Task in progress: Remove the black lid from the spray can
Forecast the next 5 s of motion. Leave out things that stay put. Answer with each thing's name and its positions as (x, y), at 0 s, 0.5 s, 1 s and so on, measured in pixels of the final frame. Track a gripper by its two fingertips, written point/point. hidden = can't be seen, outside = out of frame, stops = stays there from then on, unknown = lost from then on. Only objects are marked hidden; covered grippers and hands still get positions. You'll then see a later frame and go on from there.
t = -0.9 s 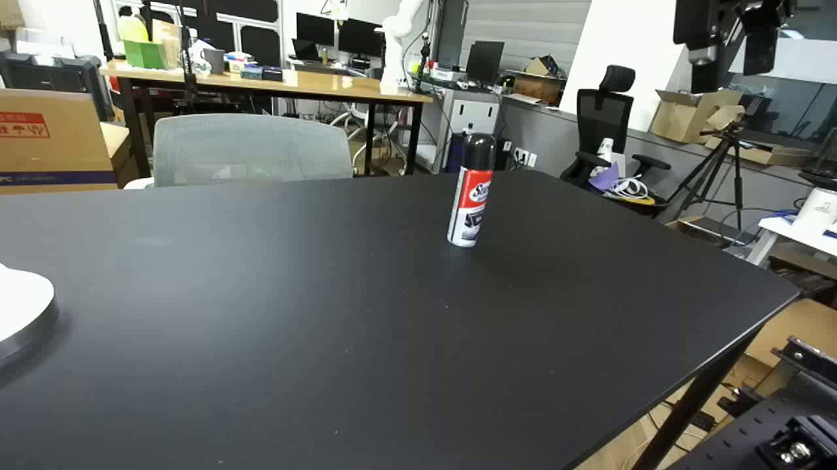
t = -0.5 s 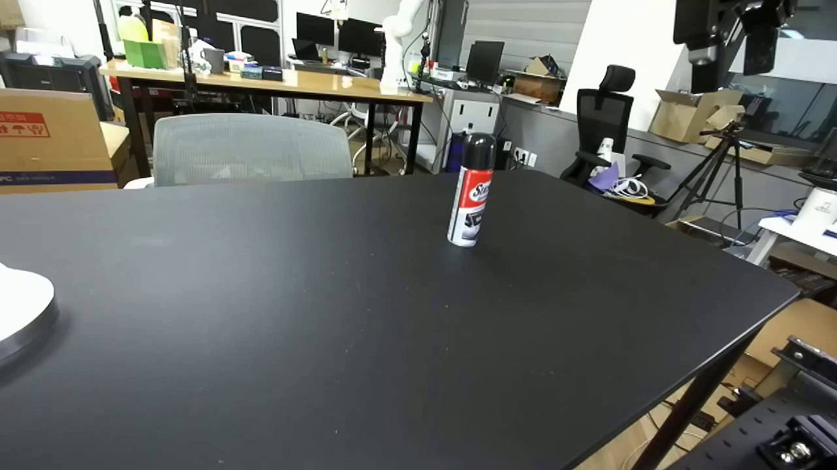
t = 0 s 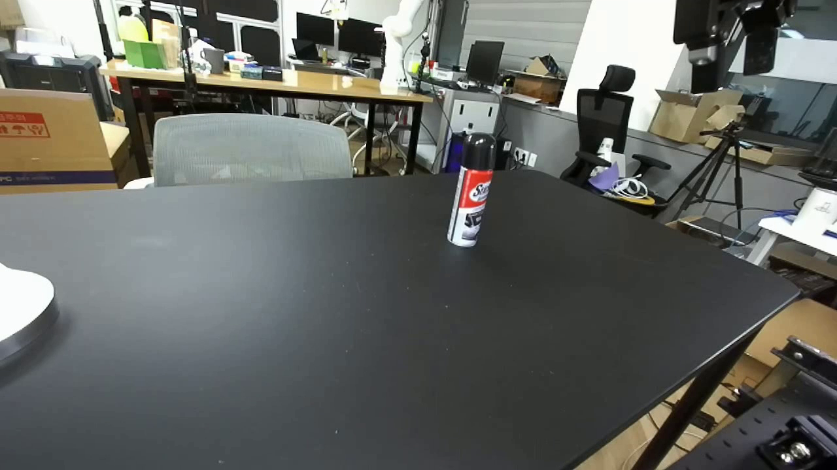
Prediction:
black lid: (479, 151) (479, 151) (479, 151) (479, 151) (479, 151) (479, 151) (479, 151) (479, 151) (479, 150) (470, 150) (451, 152)
gripper: (754, 71)/(709, 89) (688, 62)/(643, 78) (602, 74)/(566, 86) (598, 79)/(563, 90) (555, 98)/(525, 110) (513, 107)/(486, 117) (501, 123)/(475, 132) (491, 136)/(470, 144) (488, 140)/(473, 145) (485, 123)/(470, 128) (475, 106)/(459, 111)

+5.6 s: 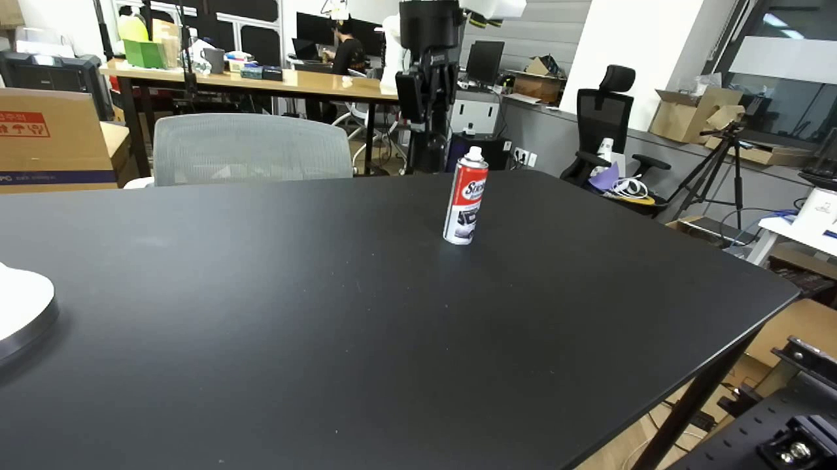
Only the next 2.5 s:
black lid: (429, 154) (425, 176) (422, 198) (409, 219) (398, 234) (396, 235)
gripper: (437, 137)/(422, 147) (436, 159)/(422, 170) (430, 181)/(417, 193) (416, 205)/(404, 218) (405, 215)/(393, 229) (402, 204)/(383, 226)

